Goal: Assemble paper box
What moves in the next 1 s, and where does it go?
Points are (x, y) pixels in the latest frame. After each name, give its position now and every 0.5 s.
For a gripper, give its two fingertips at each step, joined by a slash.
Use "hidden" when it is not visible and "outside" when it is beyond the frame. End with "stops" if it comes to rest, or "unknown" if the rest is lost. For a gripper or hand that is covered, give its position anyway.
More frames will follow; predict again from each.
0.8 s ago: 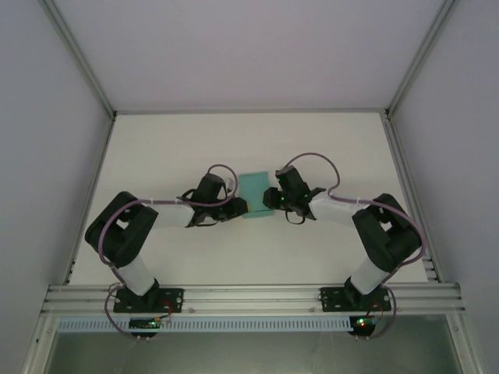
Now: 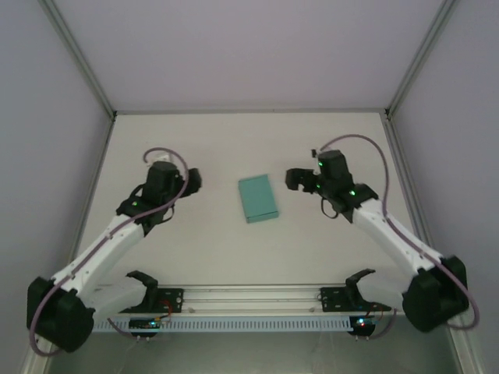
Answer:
robot's left gripper: (163, 180)/(191, 171) (133, 186)/(161, 180) (133, 183)/(161, 179)
robot's right gripper: (290, 172)/(317, 173) (330, 190)/(357, 192) (331, 180)/(356, 181)

